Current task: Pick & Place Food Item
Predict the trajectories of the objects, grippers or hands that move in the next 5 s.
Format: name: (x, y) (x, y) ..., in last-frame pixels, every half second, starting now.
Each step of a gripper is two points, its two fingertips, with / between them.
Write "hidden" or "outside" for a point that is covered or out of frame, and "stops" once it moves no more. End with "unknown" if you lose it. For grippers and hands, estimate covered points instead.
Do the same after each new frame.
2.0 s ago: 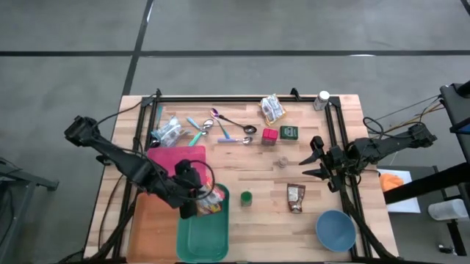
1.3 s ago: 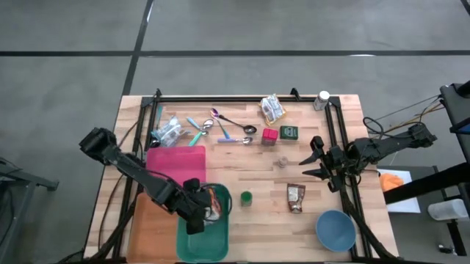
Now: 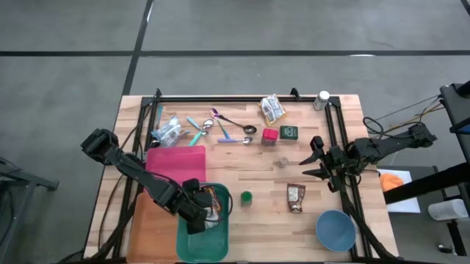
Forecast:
robot's left gripper: (204, 200)/(206, 215) (206, 191)/(208, 208) (217, 160)/(224, 176) (247, 130)/(256, 140) (261, 122)/(271, 125) (267, 114)/(277, 115) (277, 111)/(288, 113) (275, 113)/(285, 114) (269, 112)/(280, 111) (269, 109)/(278, 104) (264, 107)/(275, 103)

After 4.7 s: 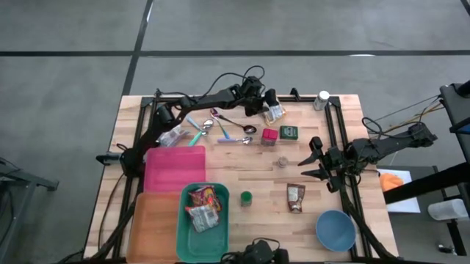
robot's left gripper: (269, 109)/(278, 104) (257, 105)/(269, 102) (257, 106)/(268, 104) (259, 111)/(269, 117) (251, 112)/(255, 123) (242, 111)/(245, 124) (242, 113)/(245, 125) (242, 113)/(245, 125) (242, 113)/(245, 125) (242, 113)/(245, 125) (239, 119)/(242, 131)
robot's right gripper: (301, 174)/(298, 166) (301, 174)/(298, 166) (301, 174)/(298, 166) (301, 174)/(298, 166) (301, 174)/(298, 166) (301, 174)/(298, 166) (301, 174)/(298, 166) (301, 174)/(298, 166) (301, 174)/(298, 166) (300, 150)/(300, 143) (295, 122)/(299, 119)

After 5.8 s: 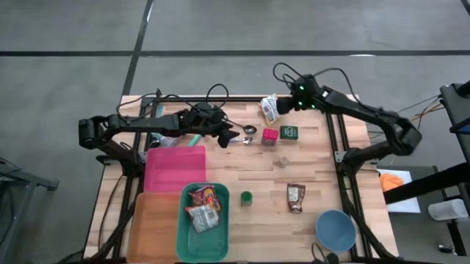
yellow and silver snack packet: (272, 109) (269, 112) (266, 114) (263, 117) (252, 128) (250, 134) (249, 134) (243, 143) (240, 147) stops
black spoon: (240, 125) (240, 125) (240, 125) (240, 125) (239, 132) (241, 135) (241, 135) (236, 144) (234, 148) stops
spoon with lavender handle: (236, 140) (236, 140) (236, 140) (236, 140) (235, 140) (234, 142) (234, 142) (229, 150) (226, 155) stops
robot's right gripper: (279, 104)/(283, 103) (278, 100)/(282, 100) (276, 106)/(281, 105) (261, 111)/(266, 110) (242, 122)/(246, 120) (236, 127)/(239, 124) (252, 124)/(255, 121) (243, 135)/(245, 132) (234, 142)/(236, 139) (236, 126)/(238, 123) (246, 120)/(245, 115)

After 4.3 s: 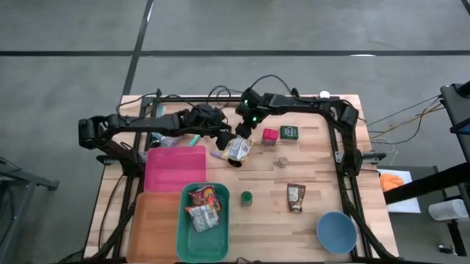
robot's left gripper: (231, 128)/(236, 137) (232, 126)/(237, 136) (232, 127)/(237, 137) (232, 128)/(237, 137) (232, 128)/(237, 137) (232, 128)/(237, 137) (231, 129)/(236, 138) (226, 134)/(233, 140) (227, 137)/(236, 142) (231, 131)/(243, 137) (229, 134)/(241, 138)
robot's right gripper: (235, 135)/(237, 132) (240, 118)/(241, 113) (264, 127)/(264, 120) (290, 133)/(291, 127) (295, 139)/(296, 134) (294, 142)/(294, 137) stops

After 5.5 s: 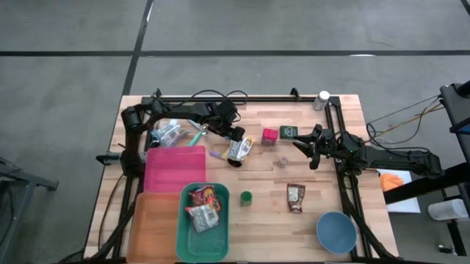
yellow and silver snack packet: (238, 149) (239, 149) (240, 148) (241, 148) (240, 137) (241, 135) (231, 154) (219, 177) (209, 199) (206, 213) (204, 222)
robot's left gripper: (230, 136)/(242, 141) (234, 138)/(241, 142) (237, 139)/(238, 140) (239, 138)/(239, 138) (241, 131)/(241, 131) (239, 129)/(239, 129) (226, 149)/(226, 149) (215, 172)/(215, 172) (202, 196)/(202, 196) (201, 209)/(201, 209) (200, 218)/(200, 218)

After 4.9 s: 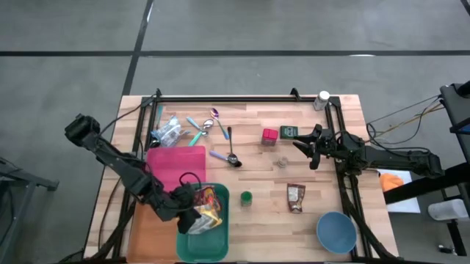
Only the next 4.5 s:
yellow and silver snack packet: (203, 220) (204, 228) (205, 236) stops
robot's left gripper: (200, 217)/(200, 217) (200, 217)/(201, 219) (200, 214)/(202, 222) (205, 187)/(209, 196) (206, 158)/(211, 166) (193, 135)/(201, 141) (180, 123)/(191, 127) (173, 117)/(187, 125) (168, 127)/(182, 134) (177, 124)/(190, 132)

